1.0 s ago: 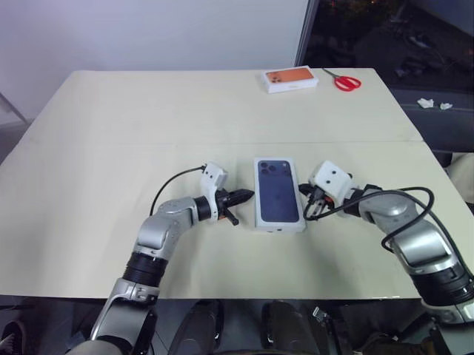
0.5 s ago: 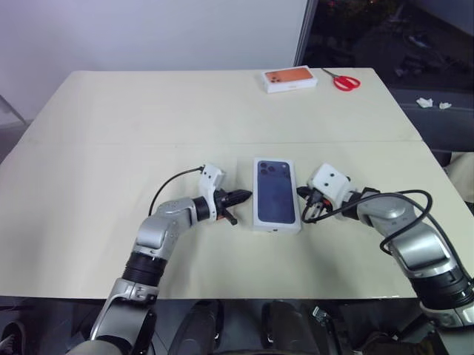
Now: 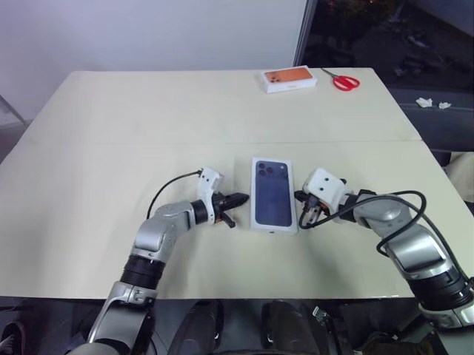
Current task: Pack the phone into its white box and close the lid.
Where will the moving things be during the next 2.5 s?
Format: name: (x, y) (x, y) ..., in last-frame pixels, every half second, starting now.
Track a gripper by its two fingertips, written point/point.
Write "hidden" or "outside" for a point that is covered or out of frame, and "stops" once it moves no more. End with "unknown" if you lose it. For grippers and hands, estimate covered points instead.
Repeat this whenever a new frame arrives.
left gripper: (249, 196)/(249, 197) (255, 188)/(255, 190) (261, 180)/(262, 182) (253, 184)/(258, 190) (240, 181)/(250, 192) (226, 178)/(243, 195)
right gripper: (294, 193)/(294, 195) (292, 192)/(292, 195) (290, 190)/(289, 194) (289, 190)/(286, 198) (287, 186)/(281, 202) (285, 183)/(275, 206)

